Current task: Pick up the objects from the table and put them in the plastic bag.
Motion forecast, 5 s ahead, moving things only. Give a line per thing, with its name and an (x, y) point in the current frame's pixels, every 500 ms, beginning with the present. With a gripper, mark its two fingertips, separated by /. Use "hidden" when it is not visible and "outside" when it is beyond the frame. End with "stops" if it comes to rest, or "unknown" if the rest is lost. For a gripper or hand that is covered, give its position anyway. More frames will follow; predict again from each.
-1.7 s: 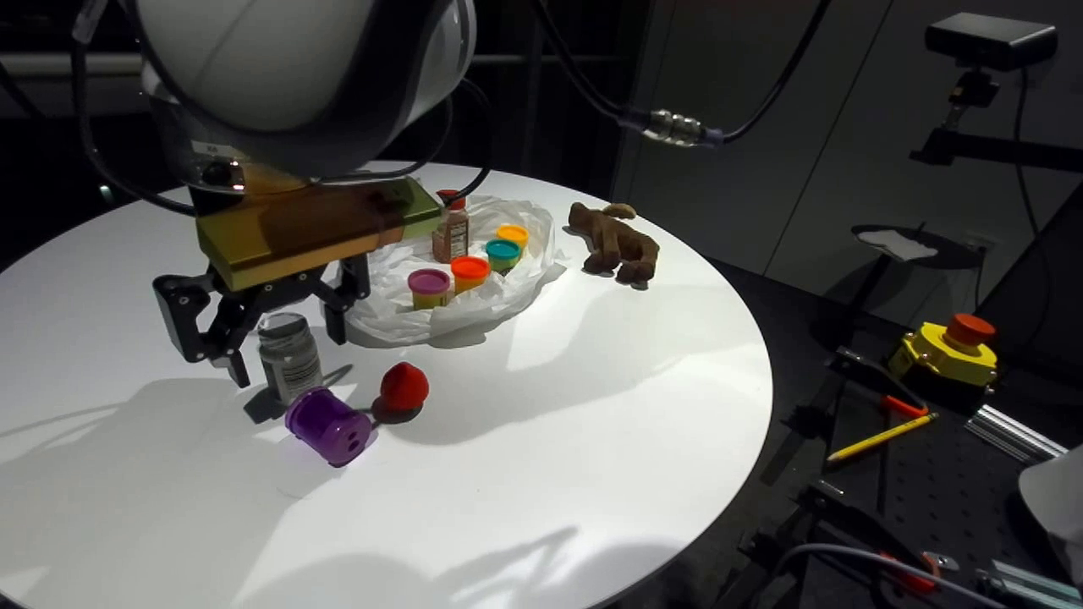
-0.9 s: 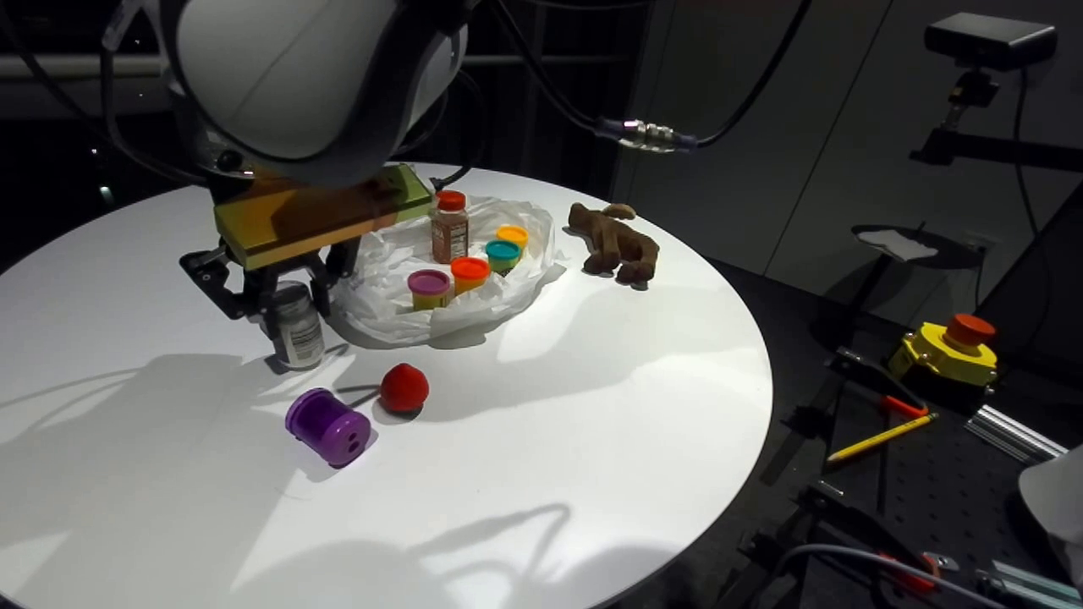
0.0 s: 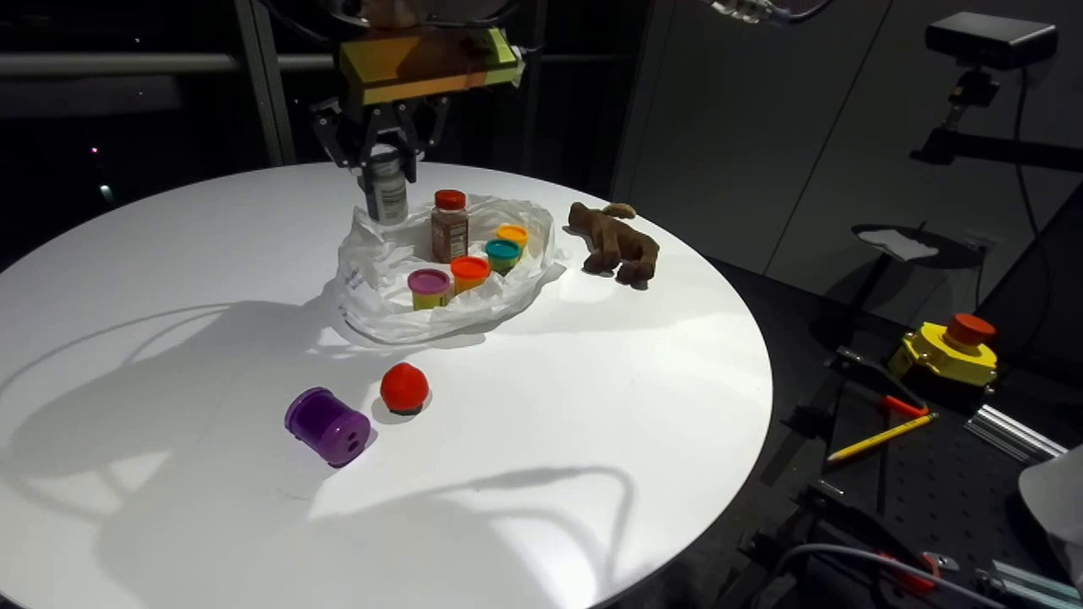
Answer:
white labelled pill bottle: (386, 184) (418, 210) (405, 229) (389, 248) (386, 256) (386, 257) (386, 257) (386, 257) hidden hidden hidden
gripper: (404, 176)/(365, 186) (437, 197)/(402, 206) (430, 232)/(395, 239) (408, 245)/(374, 252) (411, 236)/(353, 247) (394, 147)/(310, 152) (415, 236)/(328, 273) (386, 324)/(292, 377) (378, 376)/(286, 438) (383, 407)/(298, 473) (369, 395)/(284, 456)

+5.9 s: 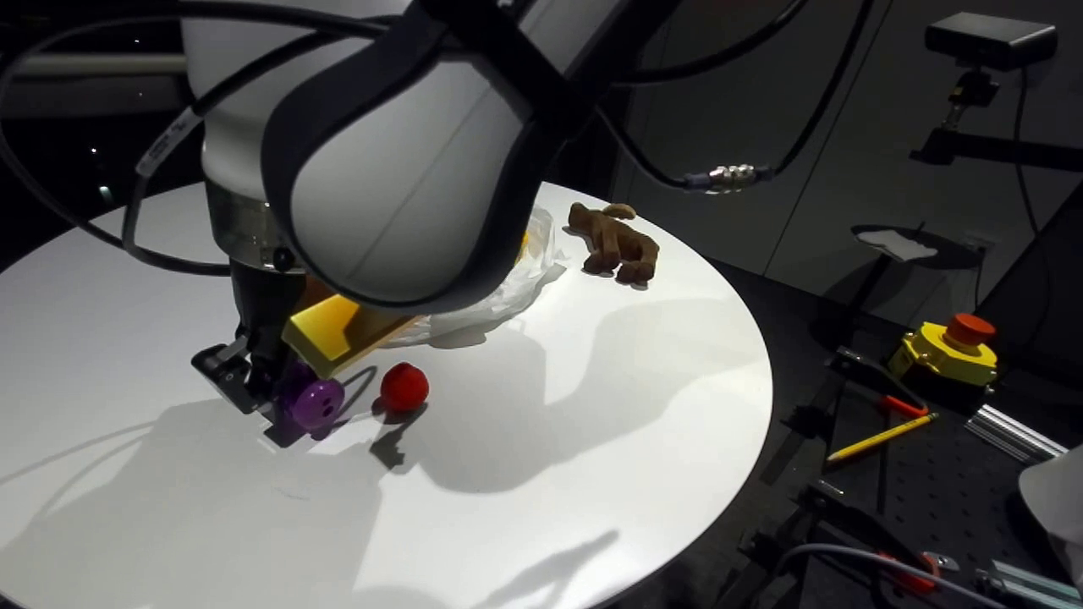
purple plastic cup: (310, 399) (325, 214) (434, 205) (450, 235) (428, 264) (428, 264) (428, 264) hidden hidden hidden hidden
gripper: (316, 386)/(274, 414) (336, 206)/(295, 218) (448, 205)/(420, 214) (459, 233)/(432, 241) (462, 221)/(414, 232) (472, 175)/(409, 186) (474, 222)/(401, 251) (456, 335)/(379, 380) (443, 373)/(370, 422) (446, 368)/(380, 416) (434, 377)/(398, 403)

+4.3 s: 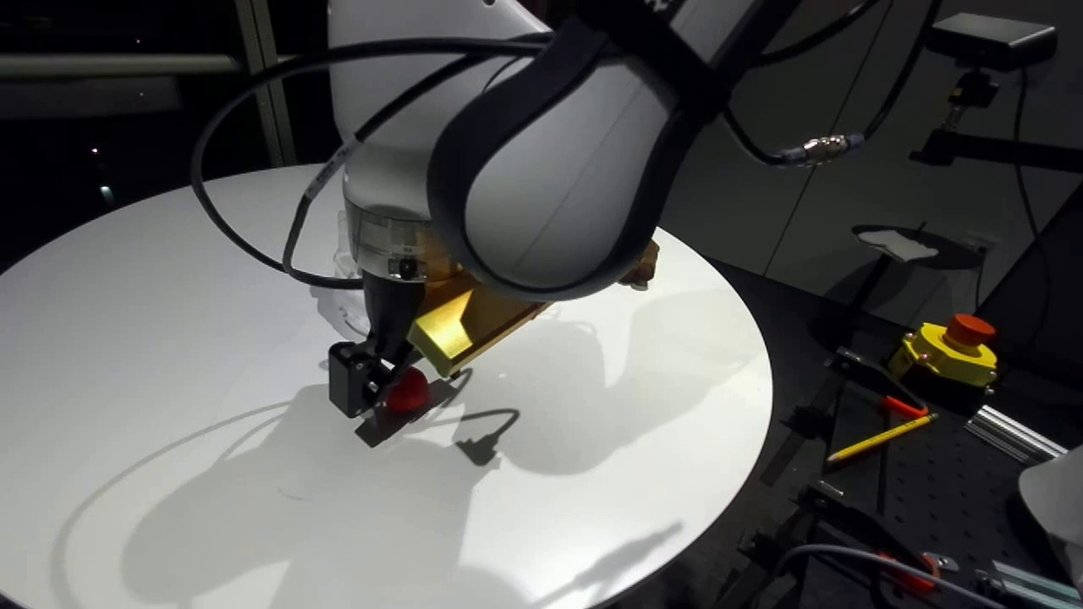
red toy strawberry: (404, 387) (413, 385) (417, 323) (439, 252) (478, 216) (471, 257) stops
spice bottle with red cap: hidden hidden hidden (450, 227) (450, 226) (450, 225) (469, 225) (487, 235) stops
gripper: (446, 374)/(378, 423) (439, 369)/(387, 407) (429, 362)/(396, 384) (444, 209)/(411, 218) (492, 217)/(464, 224) (494, 214)/(444, 222) (538, 182)/(483, 186) (635, 143)/(584, 145) (660, 160)/(617, 167) (644, 199)/(605, 211) (633, 212)/(598, 227)

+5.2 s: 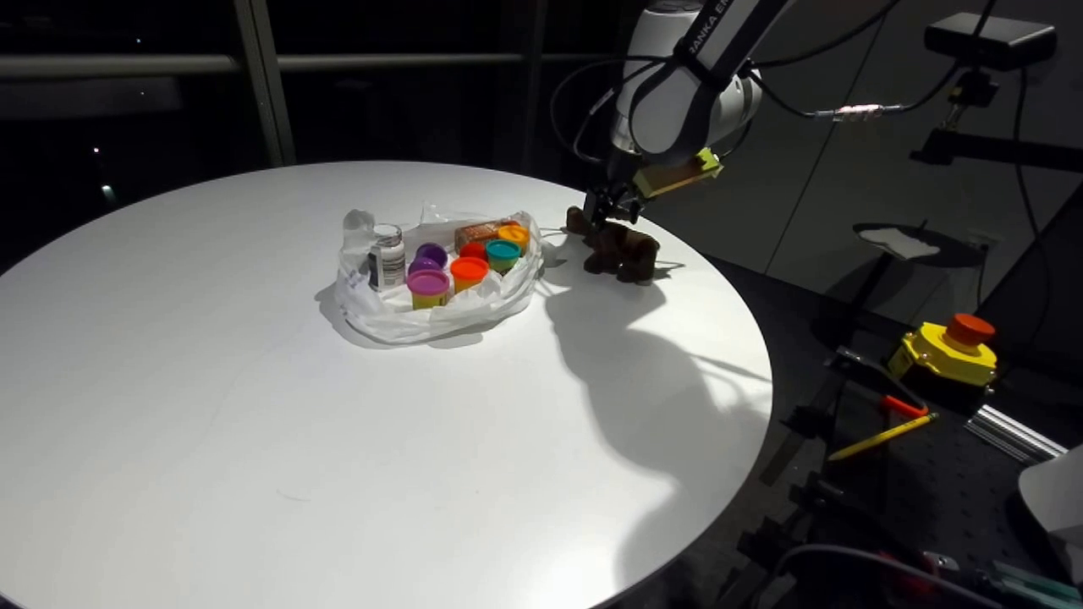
brown plush moose: (614, 242) (623, 236) (618, 199) (559, 158) (472, 168) (462, 203) (479, 225) (460, 224) stops
yellow dough tub with red-orange lid: (470, 276) (470, 276) (470, 276) (470, 276) (470, 276) (477, 278) (498, 283) stops
gripper: (630, 221)/(597, 234) (628, 235)/(615, 239) (621, 179)/(614, 180) (553, 133)/(547, 135) (454, 140)/(448, 145) (445, 185)/(442, 192) (472, 213)/(470, 220) (444, 200)/(442, 208) (440, 209)/(434, 239) (432, 138)/(411, 183) (469, 39)/(431, 77)

